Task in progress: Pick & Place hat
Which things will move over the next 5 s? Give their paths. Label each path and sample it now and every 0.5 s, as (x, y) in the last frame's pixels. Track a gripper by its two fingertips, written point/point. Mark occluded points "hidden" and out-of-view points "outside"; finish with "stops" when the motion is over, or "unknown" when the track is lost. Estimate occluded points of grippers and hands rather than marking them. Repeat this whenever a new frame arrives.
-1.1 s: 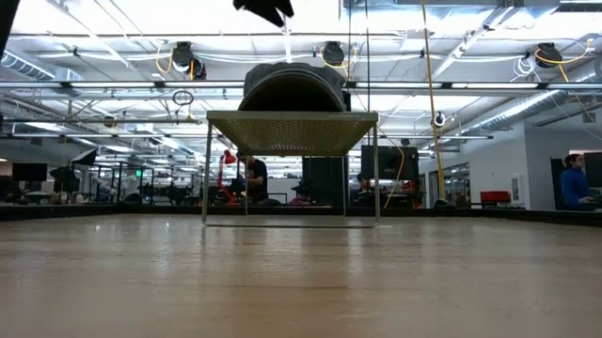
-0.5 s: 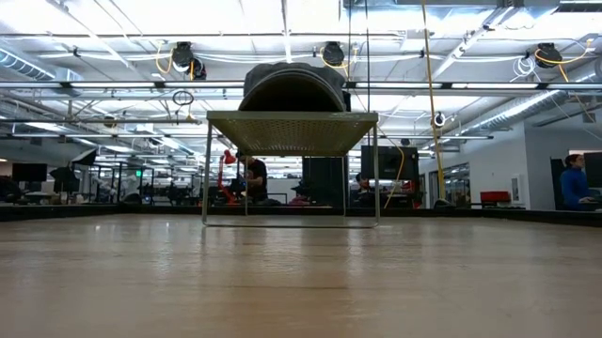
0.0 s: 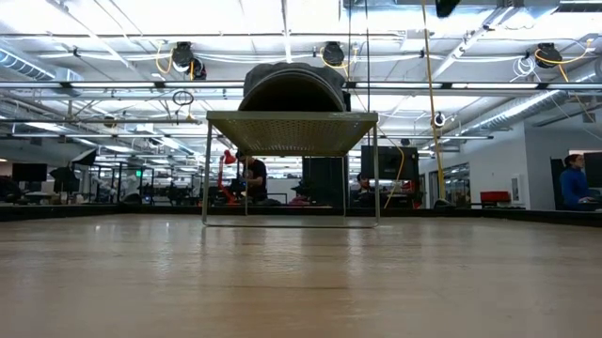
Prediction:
robot's left gripper: outside (152, 31)/(153, 9) (148, 60)/(148, 39) (155, 73)/(155, 53) (162, 101)/(162, 82) (161, 106)/(162, 89) (164, 119)/(165, 101) stops
robot's right gripper: outside outside/(419, 13) (454, 33)/(445, 48) (466, 47)/(456, 61) (467, 80)/(459, 91) (474, 118)/(466, 127) (470, 131)/(465, 140) (462, 75)/(455, 88) stops

